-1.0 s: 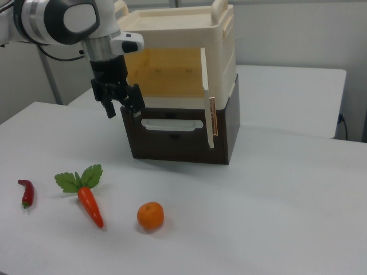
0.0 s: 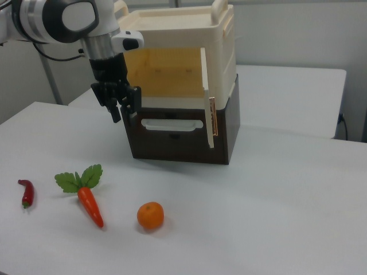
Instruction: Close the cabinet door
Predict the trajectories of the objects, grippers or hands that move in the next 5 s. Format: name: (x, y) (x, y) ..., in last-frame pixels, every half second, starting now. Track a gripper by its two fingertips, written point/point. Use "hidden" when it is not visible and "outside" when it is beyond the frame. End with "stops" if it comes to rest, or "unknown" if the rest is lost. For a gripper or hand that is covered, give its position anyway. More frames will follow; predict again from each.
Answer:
cream cabinet door with copper handle: (208, 96) (208, 96) (208, 96) (208, 96) (202, 96) (183, 95) (171, 90) (167, 80) (165, 74) stops
gripper: (134, 125)/(118, 121) (124, 127)/(123, 127) (160, 126)/(160, 126) (217, 106)/(217, 106) (243, 94)/(243, 94) (208, 93)/(207, 93) (165, 92)/(165, 92) (149, 85)/(148, 86) (140, 69)/(140, 69) (142, 68)/(141, 68) (134, 96)/(134, 96)

